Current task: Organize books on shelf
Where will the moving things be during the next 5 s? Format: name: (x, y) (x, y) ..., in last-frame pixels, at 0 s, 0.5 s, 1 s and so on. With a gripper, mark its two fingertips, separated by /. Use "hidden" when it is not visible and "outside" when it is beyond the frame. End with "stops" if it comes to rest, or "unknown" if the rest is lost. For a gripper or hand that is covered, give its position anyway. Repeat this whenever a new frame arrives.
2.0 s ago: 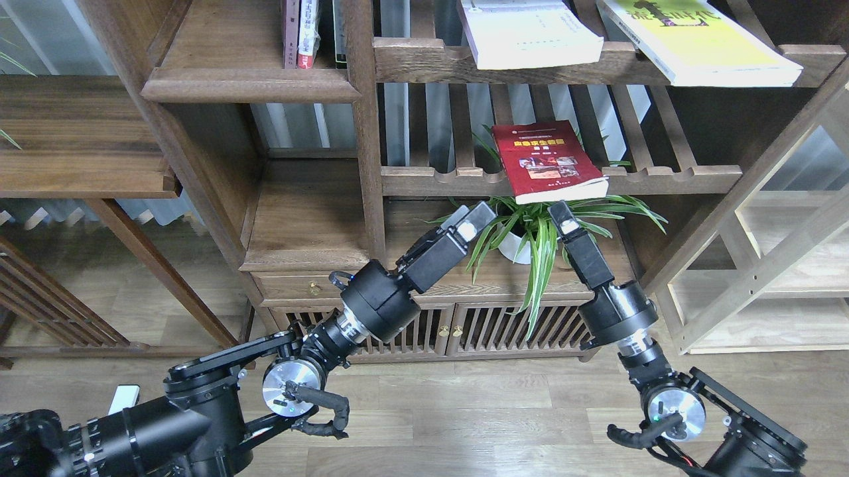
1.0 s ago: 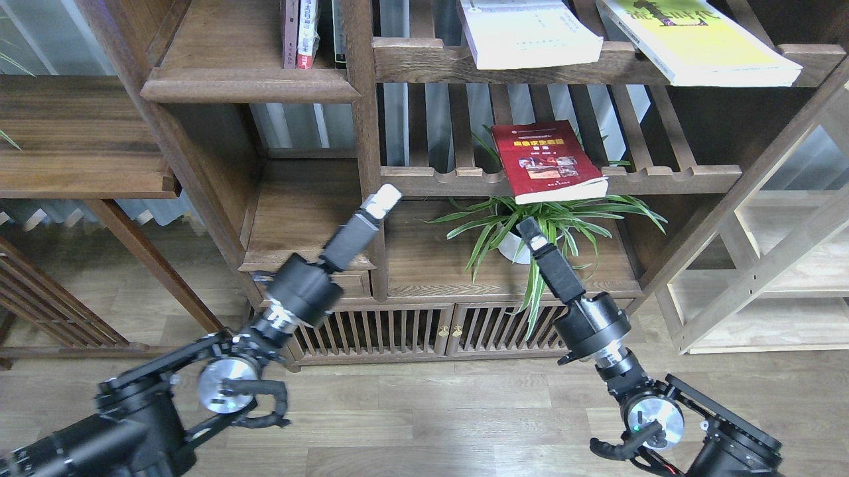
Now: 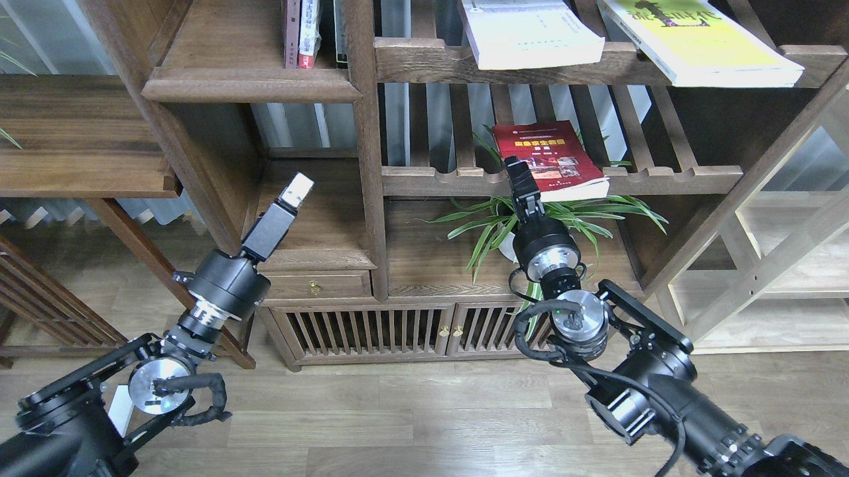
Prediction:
red book: (548, 160) (548, 160) (548, 160) (548, 160) (549, 156) (550, 143) (538, 144) (502, 181) (472, 175) (444, 194) (421, 207)
robot's left gripper: (282, 163)/(339, 207) (290, 167)/(344, 213) (289, 169)/(343, 214) (286, 168)/(340, 214) (287, 171)/(340, 216) (290, 169)/(343, 215) (294, 163)/(348, 209) (323, 160)/(378, 206) (338, 186)/(389, 232) (352, 196)/(402, 241) (362, 205)/(410, 251)
robot's right gripper: (547, 178)/(494, 197) (574, 192)/(522, 207) (587, 185)/(535, 198) (580, 181)/(533, 193) (557, 170)/(545, 173) (560, 166)/(560, 166) (547, 168)/(547, 168) (513, 211)/(513, 211) (487, 206)/(487, 206) (462, 225)/(462, 225) (439, 244)/(439, 244)

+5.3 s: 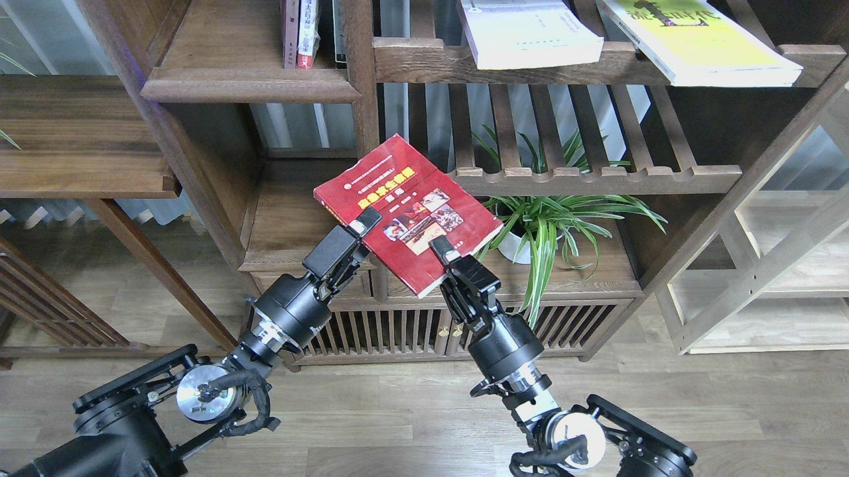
red book: (407, 215) (389, 224) (386, 226) (385, 226) (387, 222) (387, 219) (382, 223) (354, 226) (298, 212) (204, 147) (150, 99)
robot's left gripper: (358, 204)/(407, 248) (356, 198)/(407, 238) (347, 192)/(399, 231) (362, 200)/(398, 227) (380, 206)/(403, 224) (393, 214)/(393, 214) (390, 222)/(390, 222) (354, 223)/(355, 224) (315, 217)/(316, 218) (210, 144)/(211, 145) (167, 100)/(167, 100)
robot's right gripper: (432, 243)/(432, 243) (413, 254)/(413, 254) (412, 256)/(412, 256) (412, 255)/(411, 255) (412, 254)/(411, 254) (409, 256)/(408, 256) (422, 250)/(400, 264) (447, 230)/(402, 258) (498, 195)/(448, 218) (543, 189)/(495, 214) (551, 192)/(503, 218)

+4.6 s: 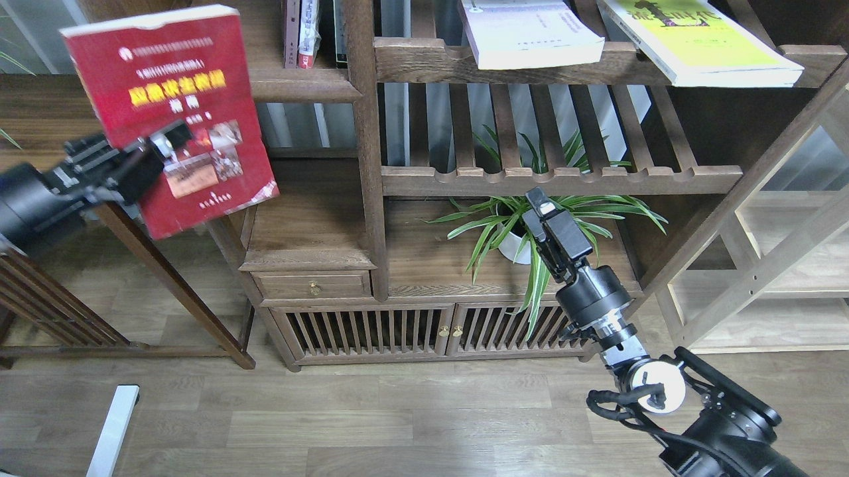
red book: (172, 122) (141, 90) (162, 47) (130, 20) (144, 16) (157, 11) (171, 10) (178, 9) (195, 8) (209, 8) (236, 10)
robot's left gripper: (194, 129)/(195, 130) (156, 89)/(156, 89) (174, 33)/(174, 33) outside outside outside outside outside outside outside outside
robot's right gripper: (552, 189)/(504, 215) (546, 195)/(499, 222) (549, 198)/(502, 226) (558, 201)/(509, 229) (558, 200)/(507, 228) (546, 204)/(495, 233) (539, 203)/(488, 232) (542, 203)/(492, 232) (537, 199)/(486, 228) stops

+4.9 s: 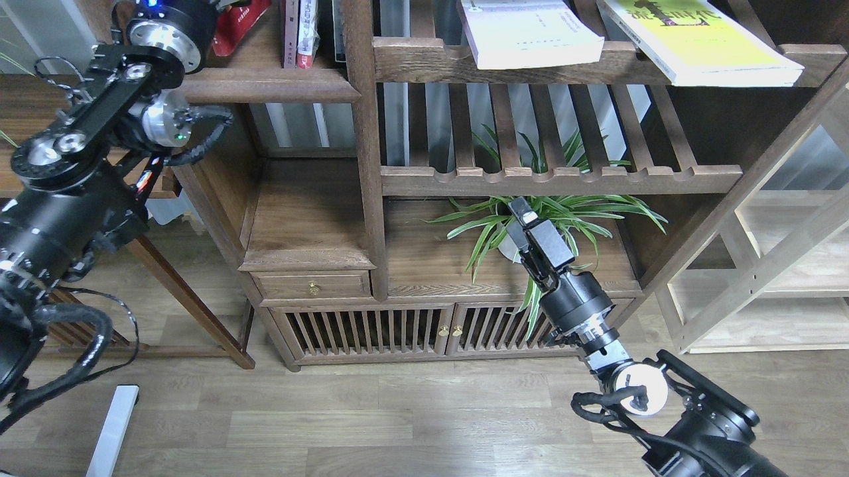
red book: (233, 9) (247, 16) (252, 19) (255, 20) stops
robot's left gripper: outside outside outside outside outside outside outside outside outside outside/(300, 34) (290, 33)/(345, 98)
robot's right gripper: (538, 198)/(487, 227) (537, 197)/(486, 226) (530, 201)/(480, 232) (527, 205)/(477, 236) (527, 207)/(477, 239) (526, 205)/(477, 237) (523, 185)/(472, 217) (528, 158)/(476, 189) (580, 114)/(519, 138) (607, 108)/(545, 128) (620, 76)/(556, 94)

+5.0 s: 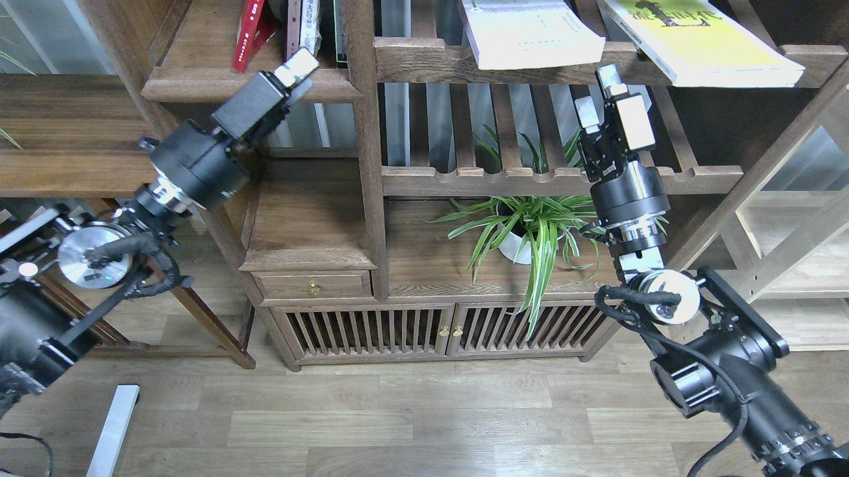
white book: (527, 27) (527, 27) (527, 27) (527, 27) (527, 27) (527, 27) (526, 26) (530, 22) (540, 24) (546, 38) (540, 44)
robot's left gripper: (292, 34)/(346, 99) (308, 73)/(362, 134) (314, 73)/(368, 135) (308, 71)/(363, 133) (304, 72)/(359, 134) (307, 75)/(362, 137) (306, 75)/(361, 137) (306, 74)/(361, 136) (306, 73)/(361, 135) (308, 78)/(362, 140) (316, 75)/(372, 137)
robot's right gripper: (620, 76)/(556, 94) (604, 64)/(540, 83) (578, 62)/(516, 82) (573, 41)/(511, 63) (553, 37)/(508, 55) (554, 38)/(511, 55) (548, 40)/(518, 52) (542, 36)/(539, 37) (549, 37)/(548, 37) (560, 47)/(560, 47) (564, 99)/(564, 99)

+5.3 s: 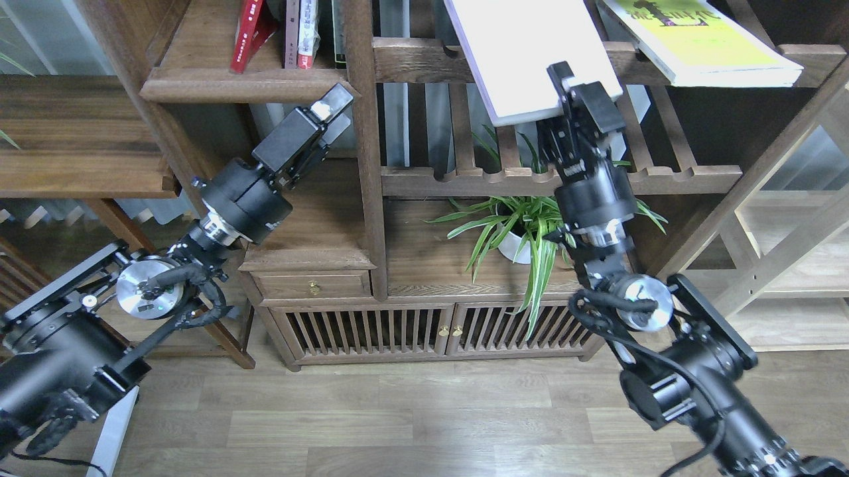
white book: (529, 42) (486, 38) (446, 46) (417, 52) (410, 52) (411, 48) (414, 46) (409, 46) (372, 50) (298, 48) (202, 23)
robot's left gripper: (328, 74)/(384, 134) (349, 64)/(407, 121) (354, 15)/(420, 72) (364, 3)/(430, 59) (388, 6)/(427, 40) (401, 12)/(421, 30) (412, 21)/(414, 23) (403, 21)/(405, 22) (380, 35)/(382, 37) (290, 29)/(292, 31) outside
robot's right gripper: (541, 66)/(541, 66) (468, 61)/(468, 61) (460, 66)/(460, 66) (431, 70)/(431, 70) (424, 71)/(424, 71) (422, 58)/(421, 58) (442, 49)/(414, 62) (477, 44)/(421, 73) (566, 17)/(505, 38) (580, 51)/(522, 71) (568, 61)/(509, 82)

